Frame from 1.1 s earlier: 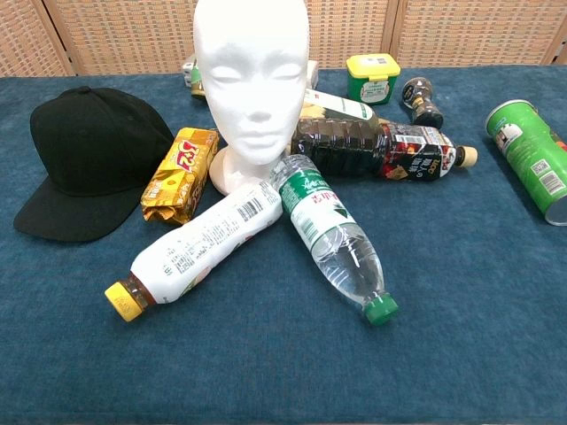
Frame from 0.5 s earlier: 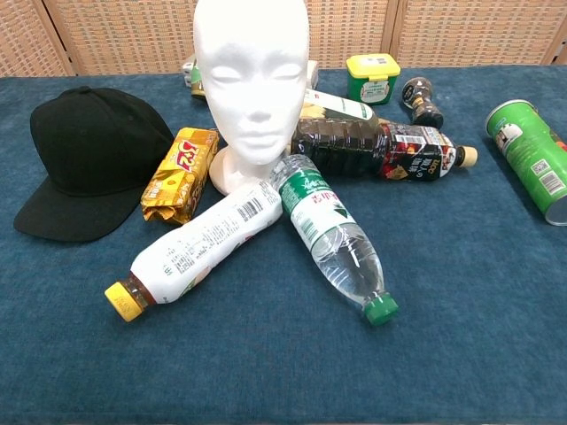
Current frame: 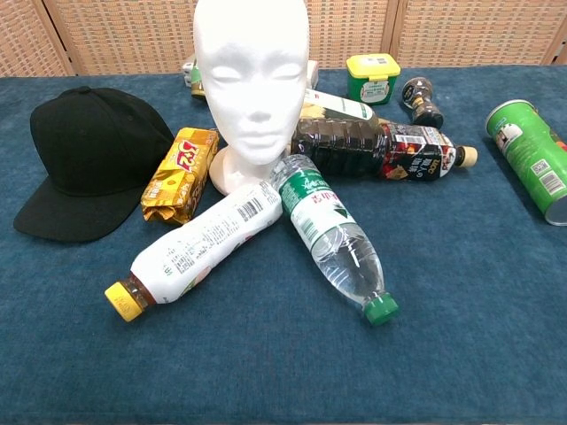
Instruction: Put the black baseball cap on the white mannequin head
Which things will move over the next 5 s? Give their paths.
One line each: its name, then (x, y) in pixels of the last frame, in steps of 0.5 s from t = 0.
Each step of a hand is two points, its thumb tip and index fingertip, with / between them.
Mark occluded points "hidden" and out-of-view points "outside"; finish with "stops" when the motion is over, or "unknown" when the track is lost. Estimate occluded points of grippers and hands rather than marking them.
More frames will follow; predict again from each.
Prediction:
black baseball cap: (94, 162) (94, 162) (94, 162) (94, 162) (94, 162) (97, 156) (112, 127) (130, 107) (128, 97) (103, 92) (71, 66)
five-fingered robot hand: outside outside (11, 230)/(1, 200) (33, 238)/(21, 210) (41, 245)/(26, 217) (50, 232)/(37, 206) (66, 184)/(51, 158) (88, 151)/(80, 133) (81, 127)/(81, 103) (58, 94)/(51, 62) outside

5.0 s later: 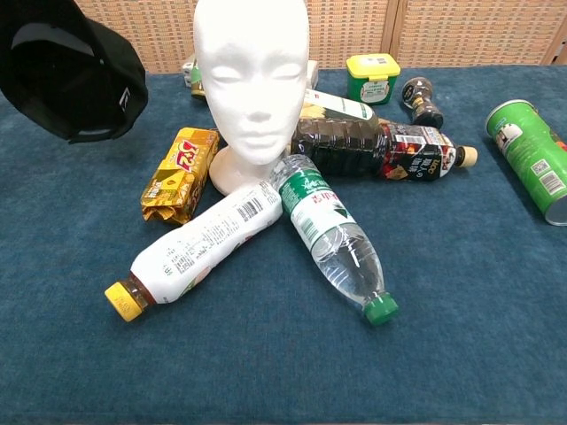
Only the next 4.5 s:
black baseball cap: (71, 66) (87, 21) (168, 4) (257, 2) (271, 6) (254, 12) (237, 17) (229, 23) stops
five-fingered robot hand: outside outside outside outside outside outside outside (151, 45)/(123, 3) (80, 78)/(32, 13) outside

